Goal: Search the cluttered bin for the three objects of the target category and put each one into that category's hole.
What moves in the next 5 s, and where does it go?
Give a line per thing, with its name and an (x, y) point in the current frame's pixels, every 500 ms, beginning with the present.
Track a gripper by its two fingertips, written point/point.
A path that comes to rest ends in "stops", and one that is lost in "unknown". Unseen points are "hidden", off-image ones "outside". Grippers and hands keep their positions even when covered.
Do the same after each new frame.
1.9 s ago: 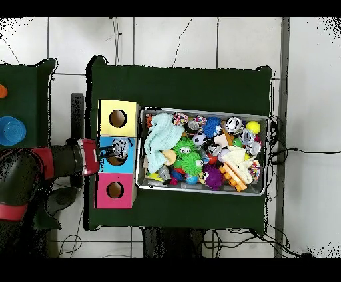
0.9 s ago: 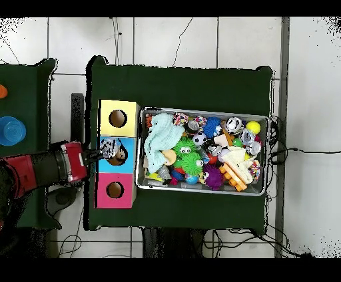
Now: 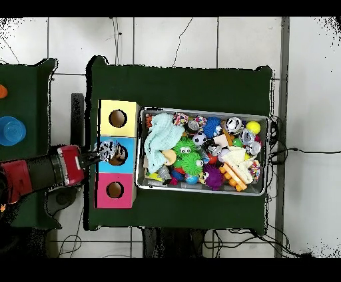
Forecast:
clear plastic cup: (107, 150) (107, 152) (111, 152) (120, 151) (124, 152) (127, 154) (128, 155) (122, 157) (114, 155) (112, 155) (116, 156)
gripper: (104, 156)/(104, 156) (102, 158)/(102, 158) (108, 157)/(108, 157) (117, 155)/(117, 155) (123, 158)/(123, 158) (126, 159)/(126, 159) (126, 161)/(126, 161) (120, 162)/(120, 162) (109, 160)/(109, 160) (108, 159)/(108, 159) (113, 161)/(113, 161)

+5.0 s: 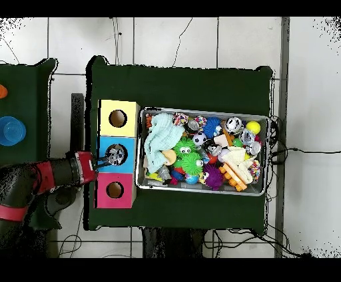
gripper: (113, 161)/(113, 161) (115, 161)/(115, 161) (114, 160)/(114, 160) (114, 158)/(114, 158) (111, 151)/(115, 161) (111, 150)/(114, 160) (108, 147)/(112, 158) (106, 146)/(110, 157) (103, 146)/(107, 157) (97, 149)/(101, 161) (97, 147)/(101, 159)

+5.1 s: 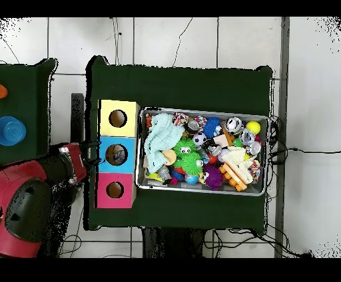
gripper: (97, 146)/(101, 159) (99, 147)/(102, 159) (104, 152)/(108, 165) (105, 152)/(109, 165) (107, 156)/(111, 168) (102, 155)/(106, 167) (104, 154)/(109, 166) (108, 154)/(112, 166) (110, 154)/(115, 166) (108, 155)/(112, 167) (106, 155)/(111, 167)

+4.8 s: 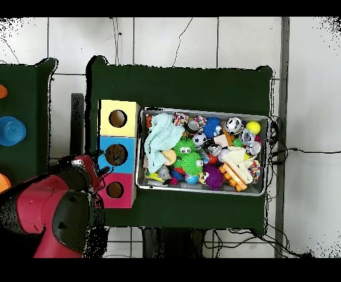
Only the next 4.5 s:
gripper: (106, 155)/(111, 167) (106, 155)/(111, 167) (106, 154)/(111, 166) (106, 154)/(111, 166) (106, 154)/(111, 166) (106, 153)/(111, 165) (106, 151)/(111, 163) (107, 151)/(112, 163) (107, 151)/(112, 162) (103, 166)/(109, 178)

